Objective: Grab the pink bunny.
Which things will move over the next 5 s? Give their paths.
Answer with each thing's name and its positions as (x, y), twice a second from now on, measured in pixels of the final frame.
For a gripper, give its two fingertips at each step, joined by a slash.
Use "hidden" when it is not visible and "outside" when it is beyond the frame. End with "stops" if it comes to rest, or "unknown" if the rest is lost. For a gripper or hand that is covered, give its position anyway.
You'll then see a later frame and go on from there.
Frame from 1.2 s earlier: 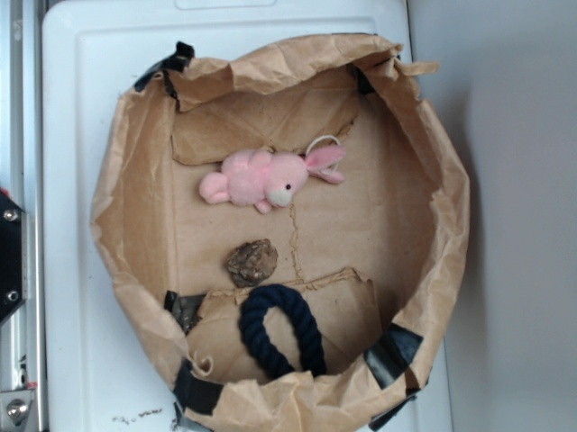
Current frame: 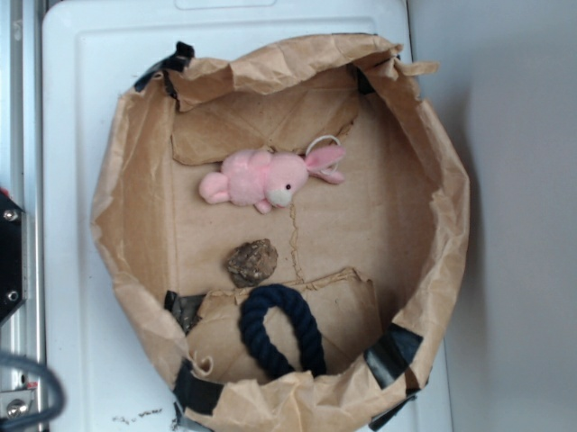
brown rock: (252, 263) (252, 263) (252, 263) (252, 263) (252, 263) hidden hidden hidden (222, 255) stops
black robot gripper: outside outside (185, 104)/(180, 225) (196, 106)/(192, 225) (230, 118)/(225, 227) (230, 131)/(225, 233) (230, 144)/(225, 239) (175, 165)/(171, 257) (141, 178)/(137, 269) (153, 161)/(149, 256) (174, 135)/(169, 234)

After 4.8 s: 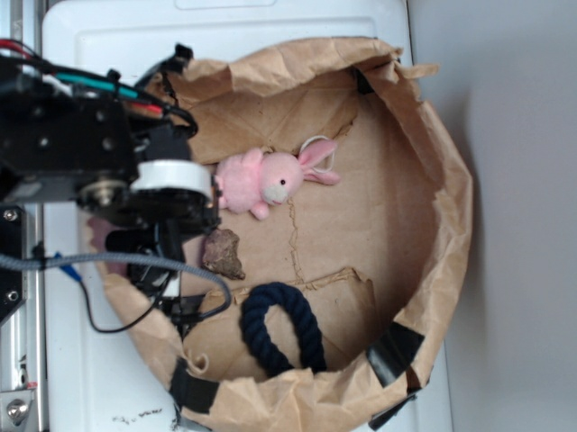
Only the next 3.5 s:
pink plush bunny: (261, 181) (261, 181) (261, 181) (264, 180) (267, 179) (266, 180) (255, 185) (235, 194)
black robot gripper: (167, 144)/(162, 241) (186, 121)/(180, 224) (243, 115)/(236, 216) (259, 122)/(254, 213) (275, 128)/(271, 210) (270, 147)/(267, 203) (252, 166)/(250, 200) (234, 170)/(233, 206)

